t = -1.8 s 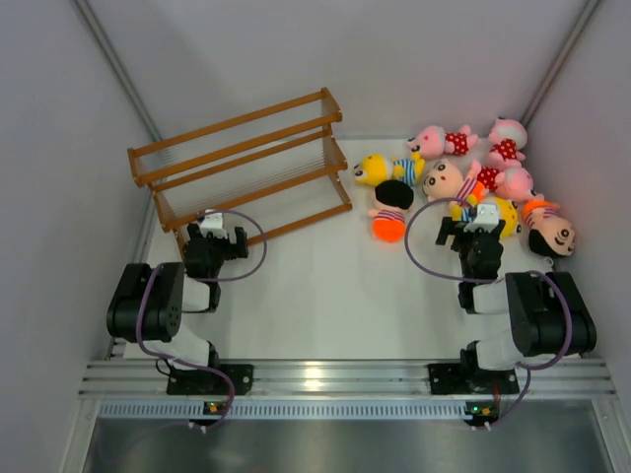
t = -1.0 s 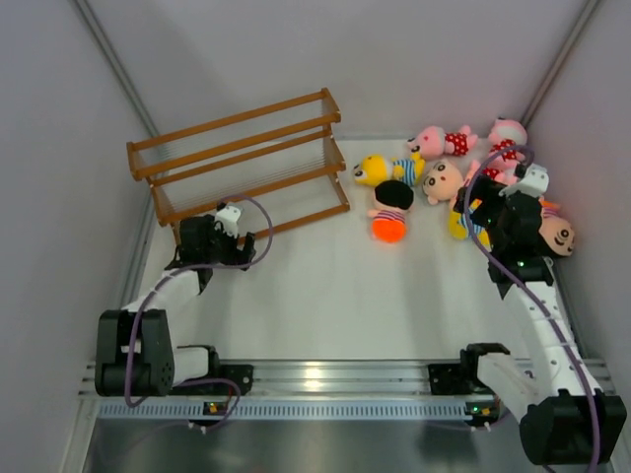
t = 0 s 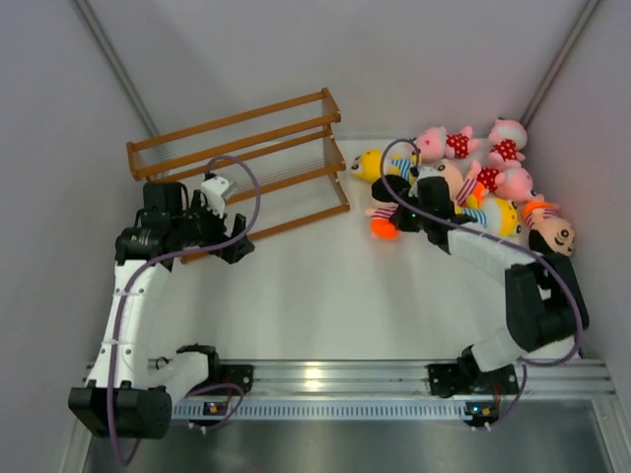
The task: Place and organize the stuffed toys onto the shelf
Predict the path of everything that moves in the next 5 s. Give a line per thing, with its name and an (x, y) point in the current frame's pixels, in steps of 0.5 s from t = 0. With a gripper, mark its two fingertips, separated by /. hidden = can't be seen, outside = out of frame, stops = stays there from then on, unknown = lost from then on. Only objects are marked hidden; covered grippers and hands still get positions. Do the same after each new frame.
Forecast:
boy doll with orange shorts: (388, 204) (284, 220) (257, 252) (270, 236) (272, 230) (280, 236) (281, 233) (278, 230) (303, 109) (309, 92) (304, 93)
robot's left gripper: (227, 229)/(254, 246) (243, 205)/(264, 228) (240, 206)/(262, 230) (246, 203)/(264, 230) (258, 215)/(258, 216) (263, 223)/(264, 224) (260, 216)/(261, 217) (261, 214)/(261, 216) (189, 162)/(228, 182) (160, 174)/(204, 186) (162, 176)/(206, 188)
robot's right gripper: (391, 218)/(392, 218) (308, 237)/(308, 236) (285, 262)/(285, 261) (303, 243)/(303, 242) (293, 257)/(302, 232) (328, 261)/(330, 231) (320, 263)/(312, 247) (311, 260)/(307, 248) (307, 151)/(308, 150) (320, 118)/(321, 117) (309, 118)/(310, 117)

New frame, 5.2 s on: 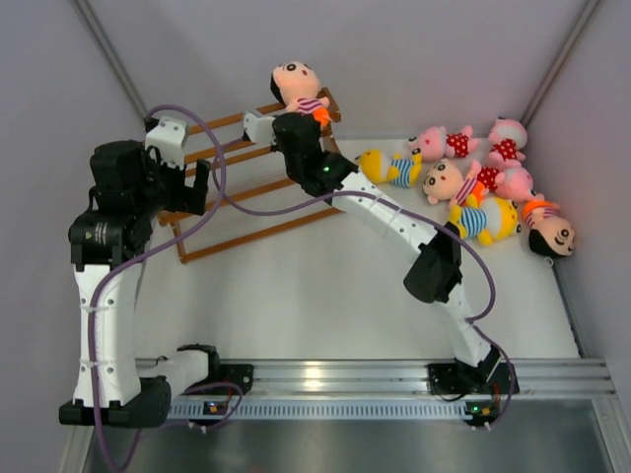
boy doll with orange shorts: (548, 228) (548, 228) (548, 228) (548, 228) (548, 228) (548, 228) (546, 227) (530, 214) (390, 181) (283, 213) (255, 203)
robot's left gripper: (163, 176)/(206, 188) (164, 177)/(207, 189) (167, 178)/(209, 191) (179, 193)/(218, 207) (184, 206)/(222, 220) (188, 207)/(225, 220) (188, 201)/(225, 214) (198, 201)/(233, 215) (215, 204)/(245, 228) (239, 209)/(258, 245) (249, 225)/(249, 226)
robot's right gripper: (307, 119)/(307, 118) (293, 134)/(300, 114) (285, 136)/(302, 100) (334, 145)/(373, 117) (512, 189)/(549, 208) (521, 202)/(549, 215) (530, 216)/(542, 221) (540, 186)/(541, 187) (378, 185)/(379, 184) (286, 226)/(285, 224) (267, 237)/(264, 217)

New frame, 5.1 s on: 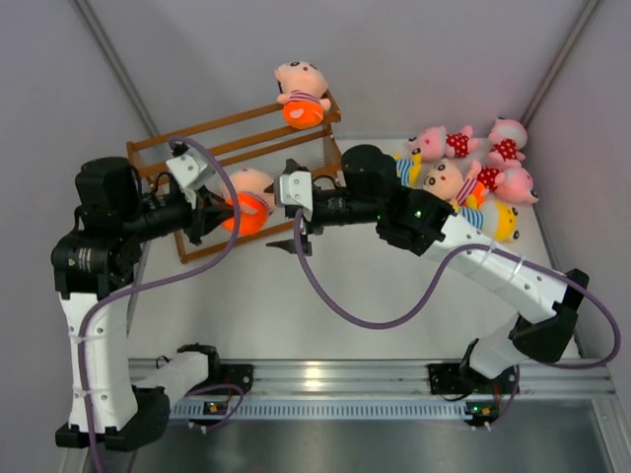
boy doll with orange shorts: (247, 200) (216, 127) (241, 117) (237, 119) stops
boy doll with orange shorts: (454, 184) (454, 184) (454, 184) (454, 184) (454, 184) (452, 186) (437, 189) (374, 171) (276, 191) (226, 181) (207, 162)
yellow plush with blue stripes: (482, 221) (482, 221) (482, 221) (482, 221) (482, 221) (482, 222) (479, 234) (480, 244) (478, 236) stops
robot's left gripper: (236, 208)/(237, 209) (208, 129)/(209, 130) (238, 129)/(239, 130) (228, 127)/(247, 144) (208, 131)/(241, 157) (184, 185)/(220, 209) (187, 207)/(221, 230) (204, 208)/(235, 236) (204, 202)/(236, 235) (190, 186)/(215, 203) (176, 171)/(177, 171)
robot's right gripper: (266, 245)/(264, 194) (297, 242)/(306, 194) (332, 249)/(347, 210) (342, 240)/(362, 206) (418, 174)/(454, 172) (467, 183)/(484, 198) (464, 196)/(465, 197) (410, 172)/(410, 173) (301, 184)/(302, 185) (254, 186)/(255, 186) (228, 199)/(249, 195)

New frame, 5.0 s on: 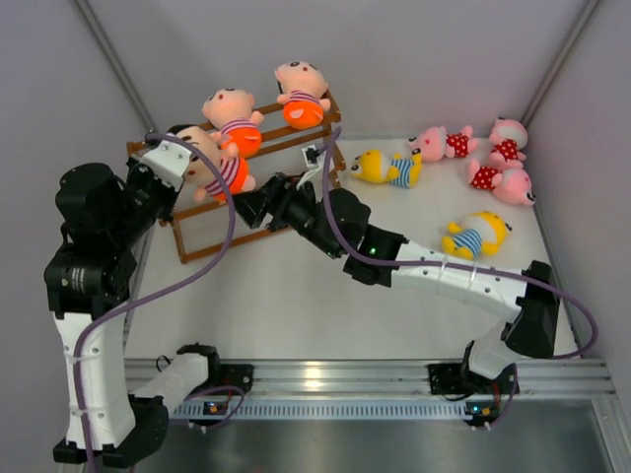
boy doll with orange shorts: (208, 163) (194, 154) (209, 166) (235, 186) (242, 187) (265, 204) (239, 205) (197, 185) (164, 133) stops
robot's left gripper: (177, 171)/(178, 172) (164, 157)/(165, 158) (173, 166)/(174, 167) (207, 188)/(208, 189) (190, 168)/(223, 205) (215, 193)/(240, 232) (227, 212)/(239, 236) (200, 197)/(200, 197) (183, 148)/(183, 149) (172, 139)/(173, 139) (176, 142)/(176, 142)
robot's right gripper: (228, 198)/(249, 195) (250, 199)/(274, 189) (257, 210)/(276, 172) (258, 220)/(261, 187) (266, 210)/(266, 208) (281, 225)/(282, 224) (253, 227)/(254, 226) (247, 237)/(265, 217) (287, 228)/(305, 204) (293, 234)/(308, 208) (293, 238)/(307, 211)

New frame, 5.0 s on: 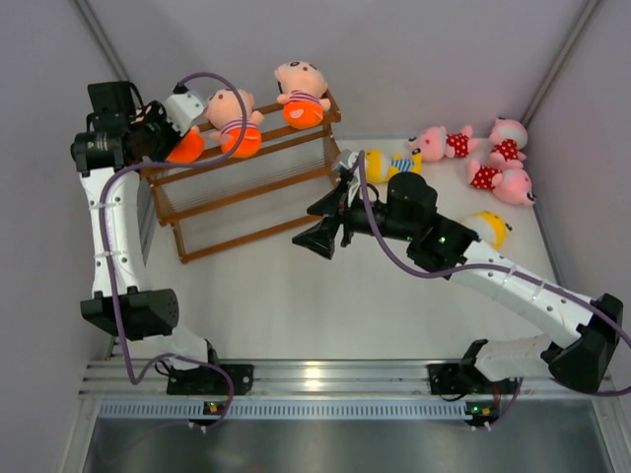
boy doll with orange shorts: (166, 133) (163, 134) (159, 136) (152, 138) (146, 141) (153, 142) (162, 144) (161, 142) (156, 143) (151, 144) (151, 144)
robot's left gripper: (175, 142)/(176, 142) (160, 136)/(180, 155) (157, 115)/(184, 138) (173, 123)/(197, 144) (167, 139)/(188, 156) (178, 145)/(181, 148) (183, 155)/(183, 156) (176, 153)/(178, 160) (168, 139)/(183, 179) (170, 163)/(205, 193) (196, 235)/(228, 252)
robot's right gripper: (293, 237)/(307, 210) (293, 239)/(306, 211) (293, 244)/(304, 215) (298, 248)/(309, 220) (309, 252)/(322, 225) (313, 256)/(326, 229) (314, 255)/(327, 228) (314, 257)/(327, 230) (314, 253)/(332, 226) (401, 208)/(435, 215) (452, 241)/(479, 263)

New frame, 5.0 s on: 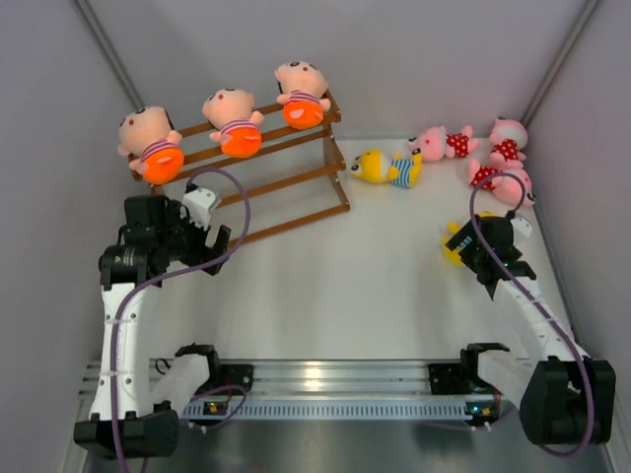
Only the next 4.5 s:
yellow plush with blue stripes: (478, 236) (443, 218) (379, 194) (304, 172) (289, 166) (284, 161) stops
robot's left gripper: (195, 238)/(228, 255) (193, 243)/(226, 260) (196, 254)/(227, 272) (193, 261)/(225, 279) stops
robot's right gripper: (454, 241)/(480, 264) (462, 250)/(463, 251) (377, 217)/(378, 217) (313, 189)/(314, 188) (300, 179)/(301, 179) (293, 173)/(303, 172) (290, 171)/(312, 170) (301, 176)/(325, 171) (412, 158)/(432, 168) (411, 170)/(413, 172)

